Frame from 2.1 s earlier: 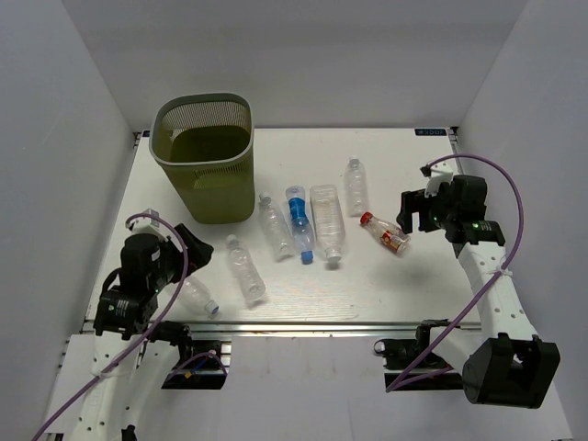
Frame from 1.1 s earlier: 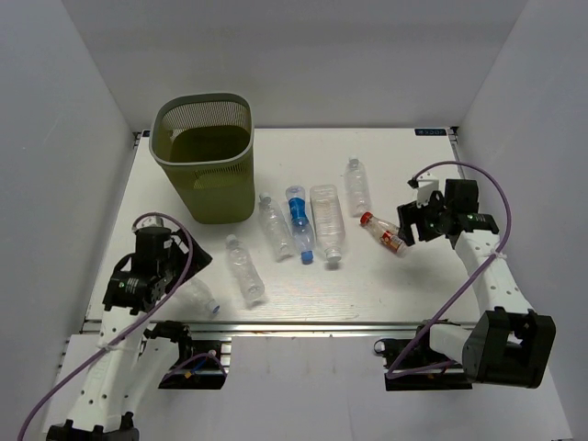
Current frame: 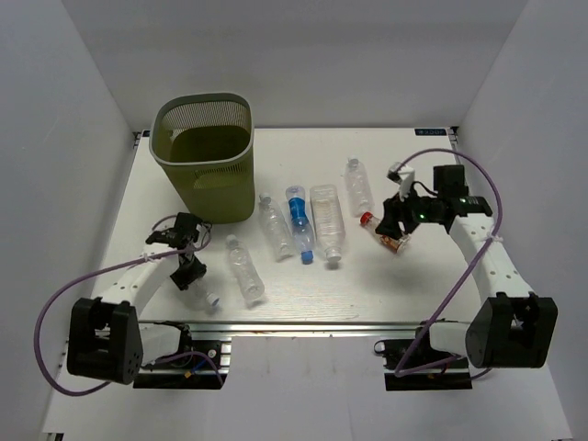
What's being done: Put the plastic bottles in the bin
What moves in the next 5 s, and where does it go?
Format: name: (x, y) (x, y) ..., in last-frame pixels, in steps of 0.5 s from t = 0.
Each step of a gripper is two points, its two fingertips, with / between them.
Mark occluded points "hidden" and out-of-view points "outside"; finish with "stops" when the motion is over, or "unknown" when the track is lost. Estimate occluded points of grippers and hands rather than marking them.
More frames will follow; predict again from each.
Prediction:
clear bottle with white cap: (196, 285) (204, 228) (214, 175) (226, 157) hidden hidden hidden hidden hidden hidden hidden
clear bottle with white cap: (245, 270) (245, 270) (245, 270) (239, 269) (230, 263) (259, 205) (206, 127) (203, 136) (214, 146) hidden hidden
robot's left gripper: (187, 286)/(197, 279) (178, 151)/(195, 143) (184, 127)/(210, 115) (145, 124)/(183, 114) (168, 226)/(199, 216) (177, 258)/(206, 253) (198, 259)/(224, 254) (216, 246)/(239, 241) (247, 240)/(271, 238) (263, 236)/(292, 231) (267, 242)/(285, 239)
robot's right gripper: (374, 231)/(386, 219) (294, 247)/(301, 234) (254, 267)/(264, 250) (227, 281)/(245, 263) (236, 277)/(247, 263) (274, 230)/(283, 207) (211, 147)/(225, 127) (208, 129)/(228, 106) (250, 101)/(274, 83) (345, 176)/(363, 169) (352, 205)/(376, 196)

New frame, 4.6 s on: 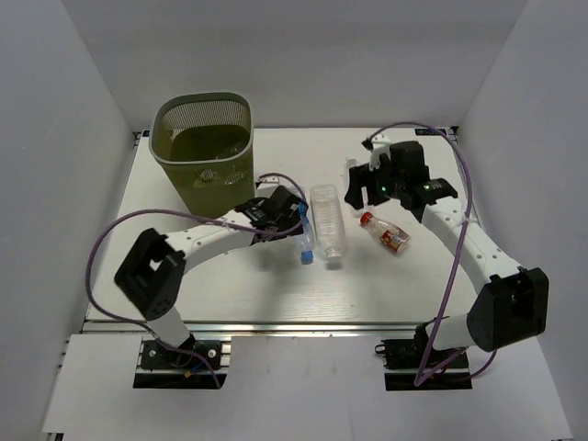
clear bottle with white cap: (277, 227) (280, 214) (291, 150) (219, 83) (185, 92) hidden (211, 165) (211, 165) hidden hidden hidden
clear bottle with white cap: (356, 186) (357, 186) (358, 186) (358, 186) (358, 186) (352, 173) (312, 66) (221, 92) hidden hidden hidden
robot's left gripper: (265, 234)/(293, 228) (268, 242)/(286, 239) (281, 191)/(304, 191) (221, 120)/(247, 111) (172, 121)/(205, 106) (253, 164)/(284, 173) (275, 254)/(303, 262) (273, 253)/(301, 258) (276, 250)/(305, 254) (288, 225)/(317, 227) (293, 225)/(306, 227)
robot's right gripper: (345, 198)/(367, 190) (352, 204)/(377, 196) (348, 192)/(371, 185) (347, 198)/(369, 191) (347, 198)/(368, 192) (354, 195)/(364, 192) (307, 90)/(318, 78) (215, 118)/(221, 105) (218, 109)/(233, 90) (337, 152)/(352, 143) (376, 204)/(398, 192)

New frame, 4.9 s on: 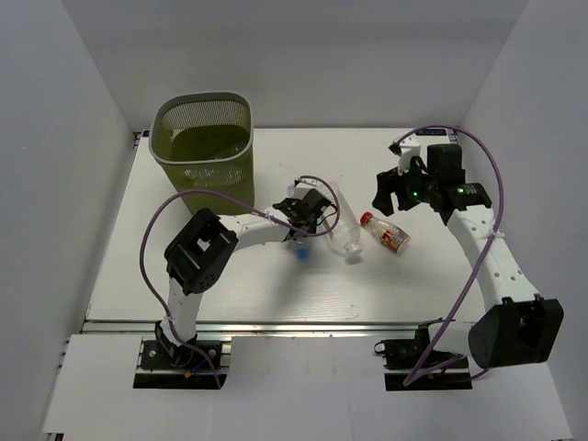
bottle with blue label and cap: (299, 220) (274, 164) (225, 98) (208, 144) (203, 150) stops
small bottle with red cap: (385, 232) (385, 232) (385, 232) (384, 231) (371, 204) (312, 102) (227, 114) (215, 174) stops
robot's left gripper: (293, 226)/(307, 227) (296, 157)/(311, 158) (206, 97)/(224, 90) (182, 107)/(217, 99) (290, 202)/(315, 216) (274, 267)/(299, 276) (272, 273)/(298, 279) (308, 244)/(337, 247) (328, 226)/(357, 224) (323, 215)/(353, 213) (271, 228)/(301, 220)
robot's right gripper: (373, 204)/(394, 192) (377, 249)/(396, 234) (380, 242)/(400, 227) (381, 247)/(399, 231) (380, 228)/(392, 217) (297, 112)/(306, 92) (216, 125)/(226, 99) (283, 61)/(283, 61) (410, 195)/(417, 194) (383, 228)/(401, 219) (363, 248)/(378, 236)

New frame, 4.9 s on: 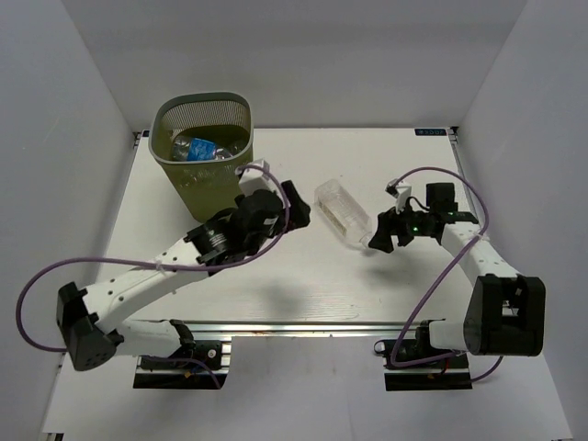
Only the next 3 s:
large square clear bottle: (344, 214) (341, 213) (337, 153) (261, 95) (206, 119) (201, 137) (206, 139)
robot's left gripper: (277, 214)/(308, 207) (266, 240)/(297, 233) (253, 261)/(283, 254) (260, 285)/(289, 280) (257, 288)/(286, 283) (260, 284)/(289, 281) (283, 249)/(310, 258)
robot's right gripper: (369, 244)/(384, 233) (358, 244)/(373, 236) (358, 207)/(367, 199) (286, 109)/(294, 95) (232, 136)/(243, 118) (240, 124)/(261, 99) (358, 190)/(387, 178)

